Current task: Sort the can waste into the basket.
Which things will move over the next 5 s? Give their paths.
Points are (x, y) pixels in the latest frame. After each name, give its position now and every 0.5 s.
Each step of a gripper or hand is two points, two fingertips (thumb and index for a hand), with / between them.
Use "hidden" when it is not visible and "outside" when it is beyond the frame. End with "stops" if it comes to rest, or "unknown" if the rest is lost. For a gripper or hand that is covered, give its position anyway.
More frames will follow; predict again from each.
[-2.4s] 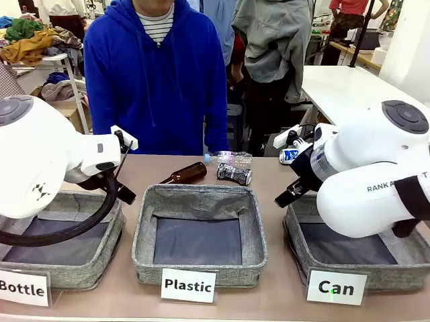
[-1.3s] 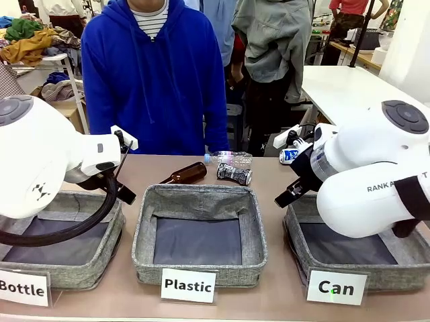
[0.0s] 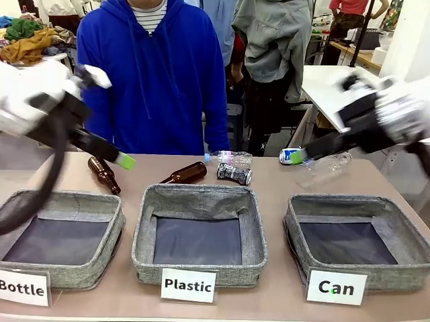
brown glass bottle: (186, 175) (186, 175) (186, 175) (186, 175) (186, 175) (186, 175) (149, 187) (103, 201) (56, 216) (58, 236) (58, 252)
hand on the right: outside outside (179, 115)/(181, 123) (176, 147)/(179, 157) (176, 167)/(180, 179) (179, 169)/(183, 182) (142, 181)/(144, 195) (94, 194)/(94, 210) (46, 208)/(44, 225) (51, 199)/(48, 216) (75, 176)/(73, 191)
robot's left gripper: (127, 166)/(109, 155) outside outside outside outside outside outside outside outside outside outside
robot's right gripper: (310, 159)/(290, 160) (414, 159)/(409, 138) outside outside (365, 120)/(346, 109) (259, 131)/(238, 139) (306, 135)/(286, 139) outside outside (336, 131)/(324, 140) (287, 125)/(275, 141)

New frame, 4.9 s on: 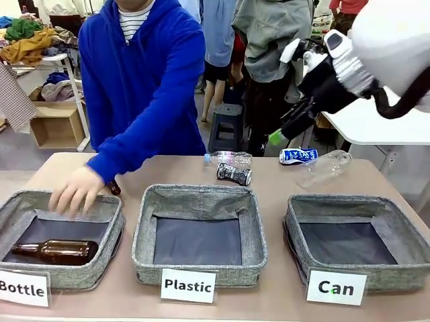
brown glass bottle: (103, 174) (103, 174) (103, 174) (103, 174) (103, 174) (103, 174) (103, 174) (103, 174) (103, 174) (97, 160) (87, 152)
crushed black can: (234, 174) (234, 174) (234, 174) (234, 174) (234, 174) (234, 174) (234, 177) (234, 176) (234, 176) (247, 156) (268, 140)
hand on the left: outside outside outside outside outside (124, 142)/(122, 149) (115, 138)/(105, 142) (121, 176)/(99, 184) (118, 178)/(99, 184) (109, 158)/(94, 167) (96, 144)/(84, 158)
hand on the right: (55, 193)/(51, 209) (156, 111)/(160, 117) (200, 154)/(207, 154) outside outside outside outside outside outside outside outside
robot's right gripper: (280, 126)/(268, 142) (294, 123)/(283, 139) (258, 127)/(250, 145) (240, 142)/(234, 159) (235, 159)/(228, 172) (236, 171)/(229, 185) (239, 179)/(231, 193) (242, 177)/(232, 191) (236, 186)/(234, 189) (238, 178)/(234, 183) (268, 145)/(266, 151)

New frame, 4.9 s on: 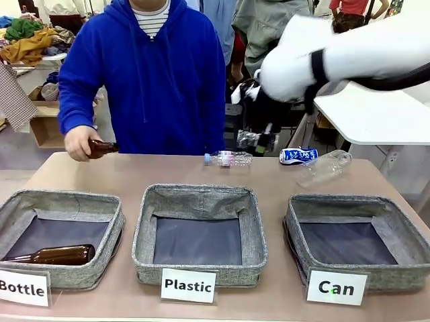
brown glass bottle: (93, 148) (69, 181) (57, 222) (56, 232) stops
crushed black can: (257, 140) (313, 164) (352, 210) (357, 233) (356, 248) stops
hand on the left: (102, 142)/(89, 154) (79, 172)/(67, 190) (70, 213)/(59, 234) (71, 206)/(61, 222) (78, 169)/(70, 176) (106, 150)/(103, 158) outside outside outside outside outside
hand on the right: outside outside outside outside outside outside outside outside outside (245, 141)/(250, 143) (286, 144)/(292, 145)
robot's left gripper: outside outside outside outside outside outside outside/(3, 187) outside stops
robot's right gripper: (259, 147)/(257, 154) (317, 166)/(322, 174) (354, 217)/(362, 228) (357, 220)/(369, 237) (343, 199)/(351, 214) (327, 153)/(339, 145) (329, 144)/(345, 130) (327, 144)/(343, 129) (328, 144)/(344, 129) (320, 137)/(322, 134) (370, 142)/(373, 143)

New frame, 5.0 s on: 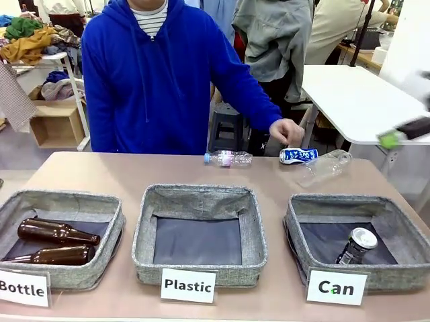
large clear plastic bottle: (323, 168) (320, 165) (316, 160) (278, 174) (226, 209) (202, 238) (200, 247) stops
hand on the right: (286, 144)/(292, 145) (290, 152)/(302, 155) (292, 157)/(311, 165) (251, 161)/(257, 176) (195, 190)/(192, 208) (173, 206)/(168, 225) (178, 160)/(174, 174) (189, 134)/(191, 140) outside outside outside
robot's right gripper: (370, 142)/(373, 143) outside outside outside (365, 100)/(357, 110) (308, 118)/(306, 133) (302, 126)/(301, 139) (294, 135)/(293, 151) (291, 148)/(291, 162) (289, 158)/(290, 166) (290, 158)/(291, 165)

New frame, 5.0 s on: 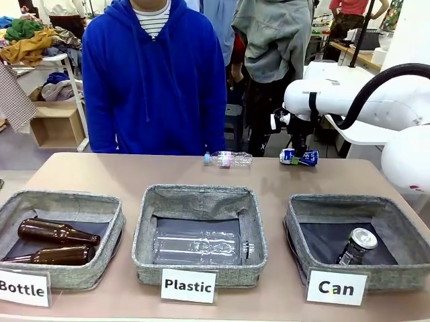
blue and white can: (299, 157) (324, 166) (349, 175) (365, 188) (363, 210) (345, 242) stops
small plastic bottle with blue cap: (228, 159) (228, 159) (228, 159) (228, 158) (224, 154) (208, 159) (192, 195) (192, 211) (205, 225) (209, 228) (209, 230)
hand on the right: outside outside outside (205, 151)/(219, 163) (206, 148)/(213, 159) (190, 150)/(194, 167) (163, 181)/(180, 202) (171, 168)/(191, 182) (196, 131)/(212, 136) (211, 150)/(218, 154) outside
robot's right gripper: (290, 158)/(291, 165) (306, 148)/(307, 154) (335, 153)/(340, 159) (353, 203)/(362, 213) (350, 198)/(362, 212) (346, 191)/(364, 212) (329, 165)/(339, 172) (320, 138)/(331, 126) stops

